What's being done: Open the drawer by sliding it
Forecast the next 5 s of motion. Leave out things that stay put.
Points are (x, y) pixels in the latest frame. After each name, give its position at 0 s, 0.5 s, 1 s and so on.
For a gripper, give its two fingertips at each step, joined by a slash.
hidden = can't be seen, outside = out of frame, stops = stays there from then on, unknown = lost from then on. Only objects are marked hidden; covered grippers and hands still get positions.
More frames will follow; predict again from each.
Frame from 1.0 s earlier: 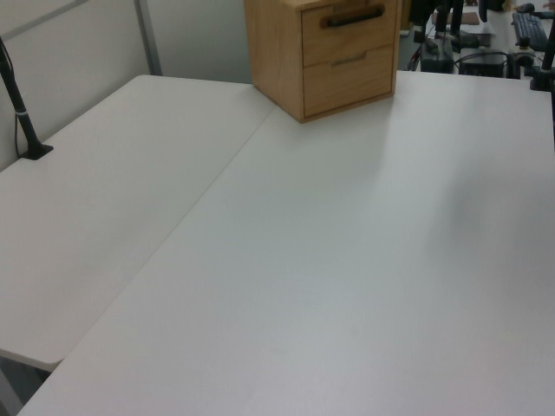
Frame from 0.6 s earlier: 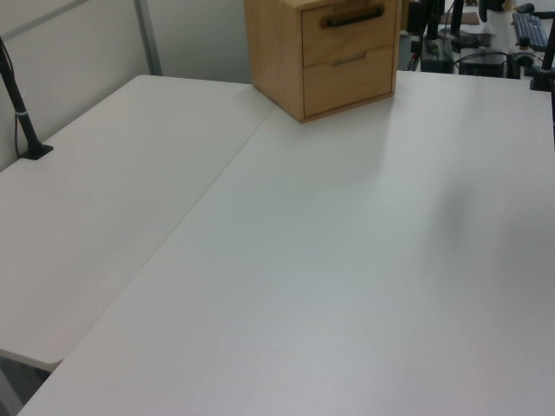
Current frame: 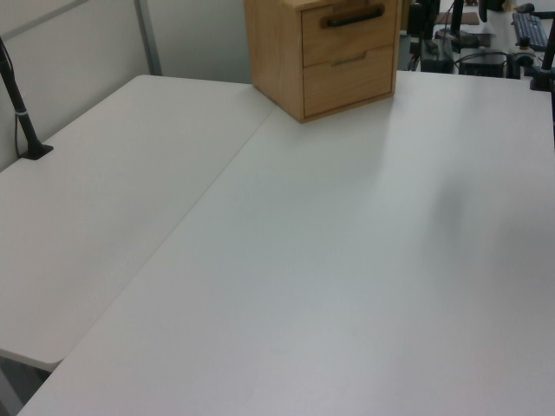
wooden drawer with black handle: (330, 22) (330, 22) (330, 22) (330, 22) (330, 22) (330, 22) (346, 30) (368, 42) (377, 46) stops
gripper: (425, 38)/(414, 52) (381, 27)/(383, 50) (355, 21)/(359, 50) (356, 8)/(362, 35) (352, 9)/(357, 28) (350, 19)/(351, 25) (367, 28)/(369, 33) (395, 40)/(398, 45) (407, 13)/(414, 27) (422, 17)/(427, 38) (431, 58)/(418, 71)

